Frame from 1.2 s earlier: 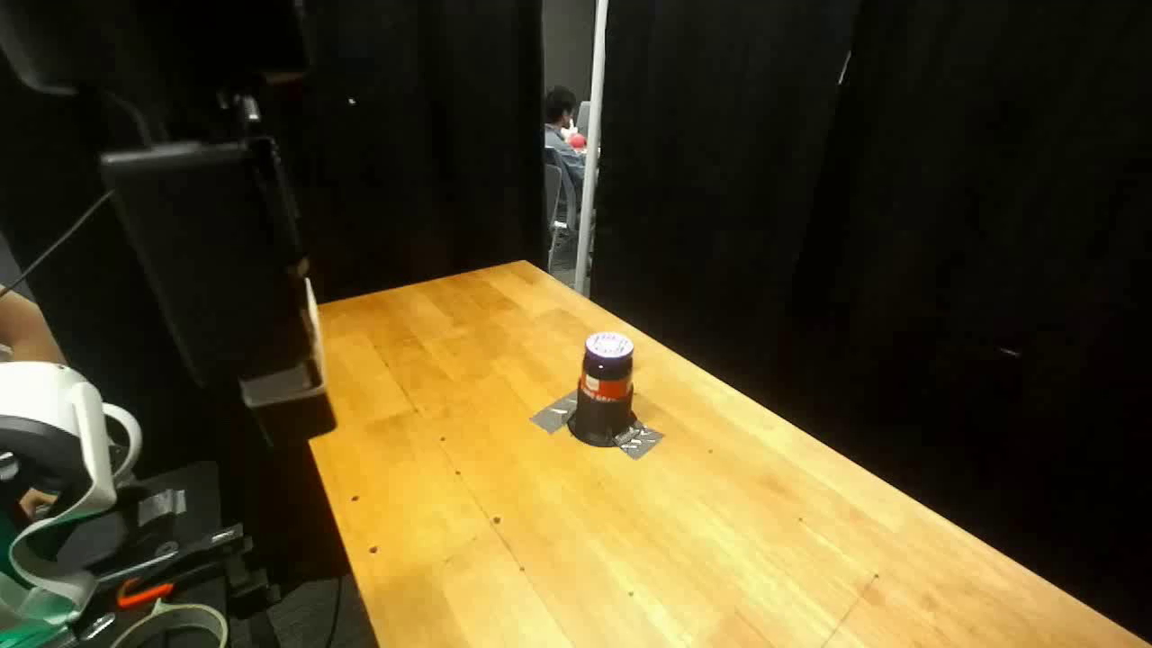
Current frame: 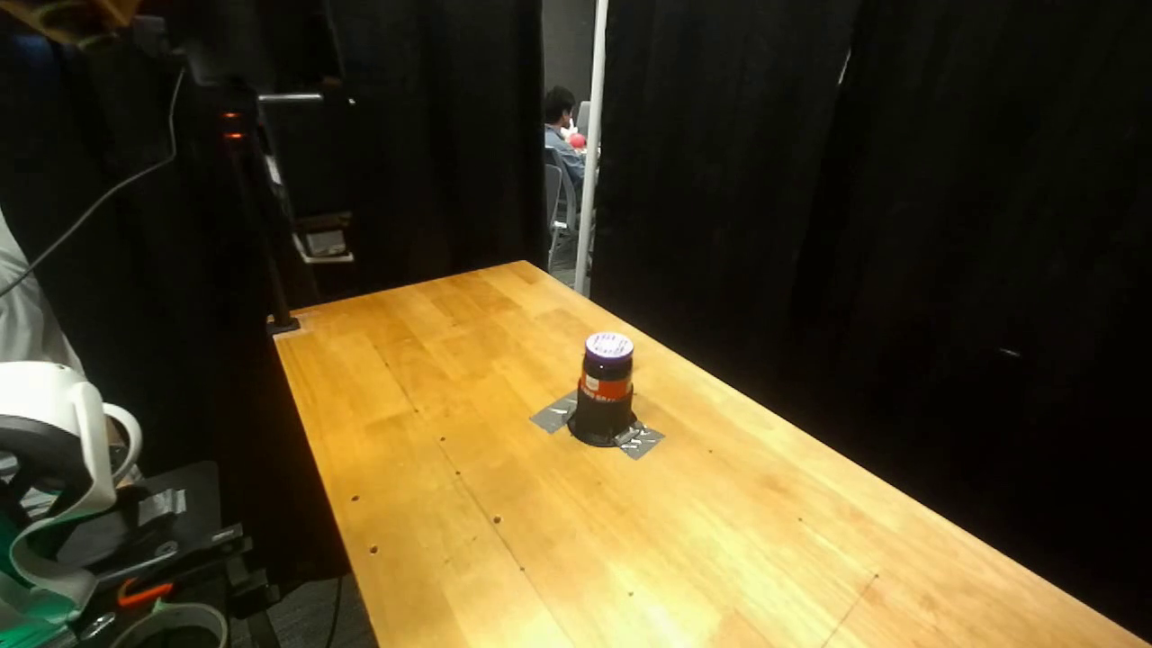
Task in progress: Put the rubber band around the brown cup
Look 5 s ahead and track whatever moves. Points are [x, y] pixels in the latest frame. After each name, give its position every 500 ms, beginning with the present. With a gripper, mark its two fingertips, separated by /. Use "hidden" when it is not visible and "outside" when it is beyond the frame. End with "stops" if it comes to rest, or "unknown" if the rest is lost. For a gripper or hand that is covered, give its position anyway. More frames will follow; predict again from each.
rubber band: [324, 252] [456, 235] [568, 280] [614, 314] [626, 340] [621, 354] [606, 360] [592, 366] [597, 368] [605, 365] [607, 365]
gripper: [344, 293]/[327, 267] [477, 255]/[442, 242] [592, 290]/[551, 271] [641, 331]/[601, 308] [646, 365]/[609, 340] [651, 379]/[614, 353] [622, 388]/[587, 359] [581, 413]/[550, 381] [559, 398]/[548, 385] [546, 380]/[546, 379] [543, 366]/[542, 365]

